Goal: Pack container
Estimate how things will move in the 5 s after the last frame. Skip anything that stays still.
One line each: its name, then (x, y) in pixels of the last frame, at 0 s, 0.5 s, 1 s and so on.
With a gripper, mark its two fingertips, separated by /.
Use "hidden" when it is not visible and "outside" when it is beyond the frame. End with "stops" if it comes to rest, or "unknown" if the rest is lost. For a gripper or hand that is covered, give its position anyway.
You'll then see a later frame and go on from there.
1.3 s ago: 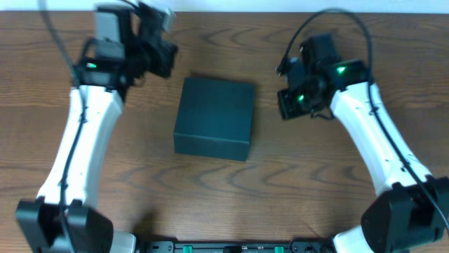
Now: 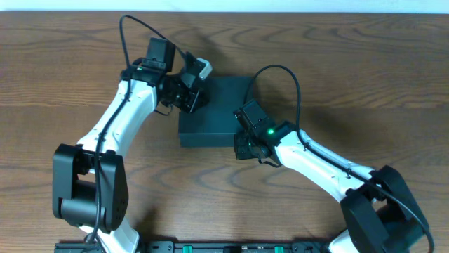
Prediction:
robot's left gripper: (207, 101)/(208, 101) (214, 108)/(214, 108) (215, 107)/(215, 108) (216, 107)/(216, 107) (215, 105)/(216, 105) (170, 58)/(171, 58) (128, 76)/(129, 76) (132, 103)/(154, 100) (132, 105)/(155, 99) (126, 113)/(151, 106) (84, 131)/(123, 123)
robot's right gripper: (245, 149)/(245, 149) (242, 152)/(242, 152) (228, 144)/(228, 144) (223, 145)/(223, 145) (221, 142)/(221, 142) (303, 83)/(303, 83) (316, 88)/(316, 88) (286, 101)/(312, 107) stops

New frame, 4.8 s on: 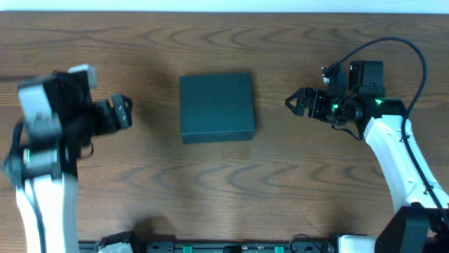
robot's left gripper: (94, 108)/(130, 102) (89, 161)/(127, 153) (102, 169)/(136, 161) (96, 170)/(129, 157) stops
robot's right gripper: (287, 102)/(313, 109) (287, 102)/(313, 109) (287, 102)/(313, 109) (287, 102)/(313, 109) (287, 102)/(313, 109) (287, 102)/(313, 109) (308, 98)/(346, 96) (310, 148)/(350, 136) (300, 165)/(336, 154) stops

